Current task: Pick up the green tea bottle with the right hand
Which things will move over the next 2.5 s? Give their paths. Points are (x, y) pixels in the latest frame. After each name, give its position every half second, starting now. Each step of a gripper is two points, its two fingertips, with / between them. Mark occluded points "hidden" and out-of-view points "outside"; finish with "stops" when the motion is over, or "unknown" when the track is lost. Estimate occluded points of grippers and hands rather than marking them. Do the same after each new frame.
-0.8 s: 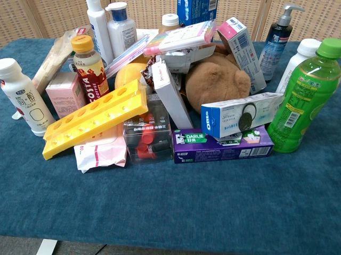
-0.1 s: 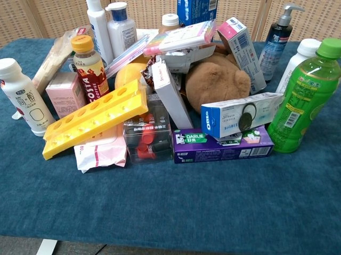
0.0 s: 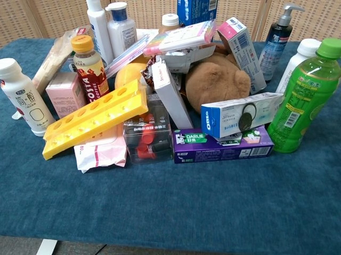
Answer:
green tea bottle: (305, 98) (305, 98) (305, 98) (309, 104) (315, 87) (321, 33)
robot gripper with grey fingers: outside (308, 131)/(333, 88) (297, 117)/(317, 81) (292, 118)/(310, 94) (300, 101)/(318, 79) (309, 42)/(324, 25)

